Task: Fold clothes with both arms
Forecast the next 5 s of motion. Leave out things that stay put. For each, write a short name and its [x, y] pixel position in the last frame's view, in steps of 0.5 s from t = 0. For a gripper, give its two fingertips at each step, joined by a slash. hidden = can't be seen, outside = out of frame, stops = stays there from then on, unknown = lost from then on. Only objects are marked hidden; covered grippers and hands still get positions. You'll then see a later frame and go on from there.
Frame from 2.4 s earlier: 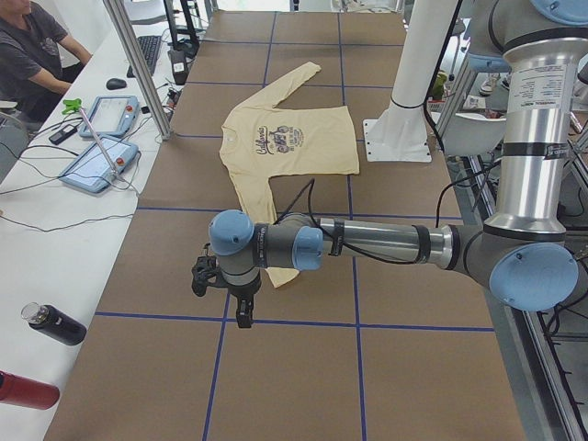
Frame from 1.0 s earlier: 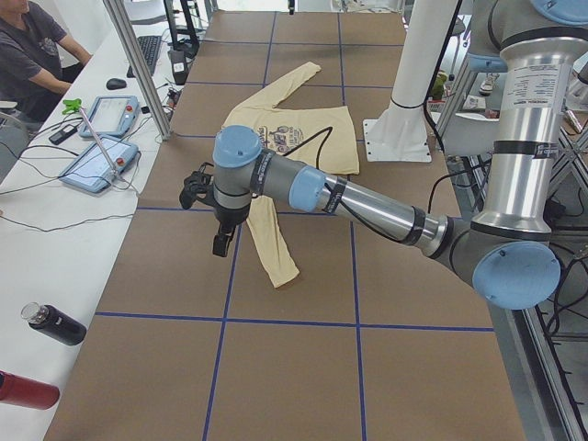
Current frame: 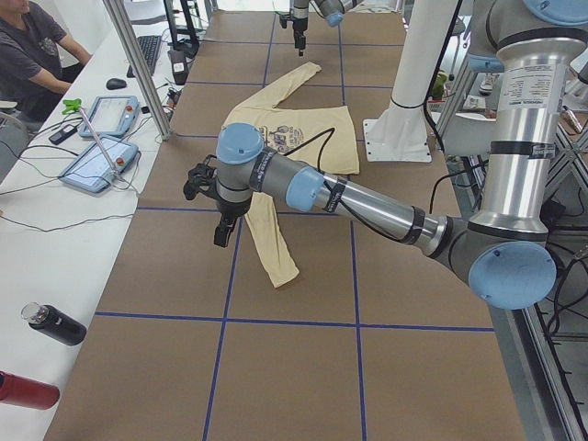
robot's left gripper: [224, 243]/[237, 216] [237, 227]/[245, 200] [239, 225]/[247, 198] [239, 223]/[247, 196] [239, 221]/[248, 194] [239, 221]/[248, 194] [240, 221]/[248, 194] [240, 220]/[248, 193] stops
robot's right gripper: [301, 57]/[297, 49] [312, 57]/[309, 49] [312, 64]/[308, 56] [313, 68]/[309, 59] [314, 68]/[311, 60] [315, 68]/[311, 61] [315, 68]/[313, 64] [315, 68]/[314, 66] [313, 64]/[313, 64] [301, 61]/[301, 61] [279, 71]/[279, 71]

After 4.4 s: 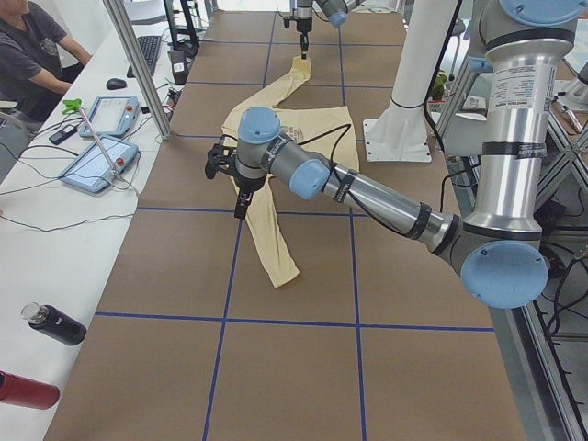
robot's left gripper: [241, 216]/[249, 190] [242, 216]/[251, 189] [243, 216]/[252, 189] [243, 218]/[252, 191] [243, 217]/[250, 190] [242, 217]/[249, 190] [242, 217]/[249, 190] [241, 217]/[248, 189] [246, 213]/[250, 187] [260, 241]/[262, 217] [267, 284]/[269, 259]
robot's right gripper: [304, 60]/[304, 60] [281, 70]/[281, 70] [269, 66]/[269, 66] [255, 76]/[254, 76] [246, 105]/[246, 105] [254, 128]/[254, 128] [254, 134]/[254, 132] [250, 133]/[254, 128] [258, 117]/[263, 109] [272, 86]/[274, 75] [283, 66]/[283, 55]

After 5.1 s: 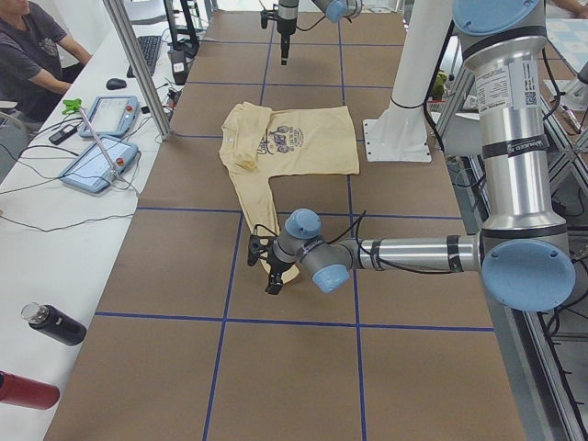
robot's left gripper: [268, 290]/[269, 264] [275, 286]/[278, 262] [279, 286]/[281, 262] [281, 289]/[283, 267] [282, 292]/[284, 271] [281, 287]/[283, 275] [281, 284]/[282, 275] [281, 278]/[281, 276] [282, 252]/[282, 252] [278, 201]/[278, 200] [255, 123]/[255, 123]
robot's right gripper: [284, 66]/[284, 54] [285, 65]/[285, 54] [285, 65]/[285, 54] [285, 65]/[285, 54] [285, 65]/[285, 54] [286, 65]/[286, 54] [286, 65]/[286, 53] [286, 65]/[286, 53] [286, 64]/[286, 53] [293, 60]/[293, 49] [305, 54]/[304, 42]

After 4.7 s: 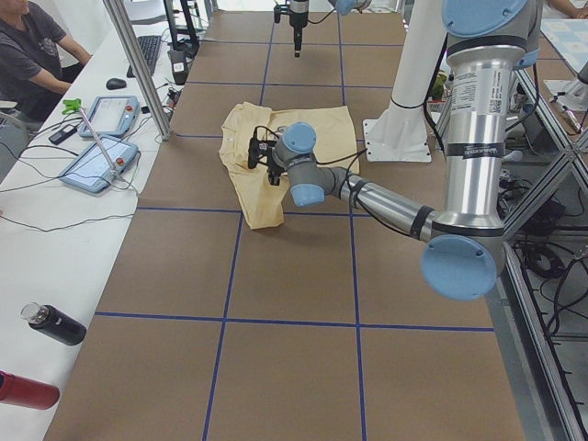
pale yellow long-sleeve shirt: [281, 152] [282, 146] [283, 141] stops
robot's left gripper: [269, 174]/[269, 174] [250, 91]/[250, 91] [252, 62]/[252, 62] [254, 85]/[254, 85] [259, 90]/[257, 79] [264, 97]/[261, 75] [274, 115]/[270, 93] [283, 121]/[280, 99] stops
robot's right gripper: [297, 58]/[297, 47] [309, 51]/[308, 40] [312, 50]/[310, 38] [311, 50]/[309, 39] [310, 50]/[308, 39] [309, 51]/[308, 40] [310, 63]/[309, 54] [325, 86]/[323, 78] [337, 102]/[336, 92] [345, 110]/[343, 99] [348, 112]/[346, 103]

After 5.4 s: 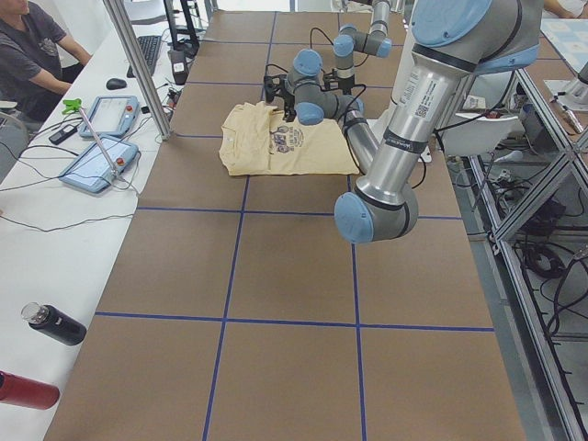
robot's left gripper: [284, 119]/[281, 97] [284, 120]/[281, 97] [284, 119]/[281, 97] [294, 123]/[290, 102] [327, 141]/[322, 123] [344, 163]/[337, 147] [349, 172]/[343, 159] [358, 174]/[352, 161] stops
robot's right gripper: [349, 113]/[348, 105] [349, 111]/[348, 107] [349, 109]/[349, 109] [347, 103]/[347, 103] [346, 98]/[346, 98] [344, 97]/[344, 97] [343, 96]/[343, 96] [342, 95]/[342, 95] stops

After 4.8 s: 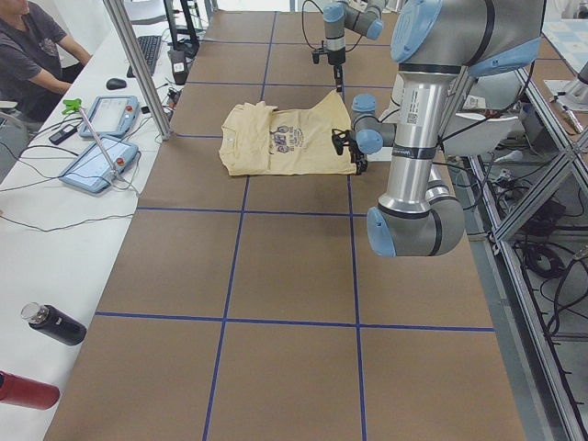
pale yellow long-sleeve shirt: [288, 139] [288, 138] [288, 138] [288, 137] [289, 137] [290, 136] [297, 135] [303, 133] [293, 134] [282, 134] [273, 134]
robot's left gripper: [358, 175]/[353, 164] [357, 176]/[352, 166] [356, 176]/[352, 167] [356, 172]/[354, 169] [355, 167]/[354, 167] [354, 162]/[354, 161] [363, 160]/[363, 160] [376, 151]/[376, 151] [345, 140]/[345, 140] [306, 132]/[306, 132] [273, 126]/[273, 126]
robot's right gripper: [339, 93]/[339, 93] [339, 92]/[339, 92] [338, 91]/[338, 91] [338, 91]/[338, 91] [338, 91]/[338, 91] [339, 90]/[339, 90] [356, 87]/[356, 87] [367, 87]/[368, 87] [338, 80]/[338, 80] [307, 66]/[307, 66] [282, 57]/[282, 57]

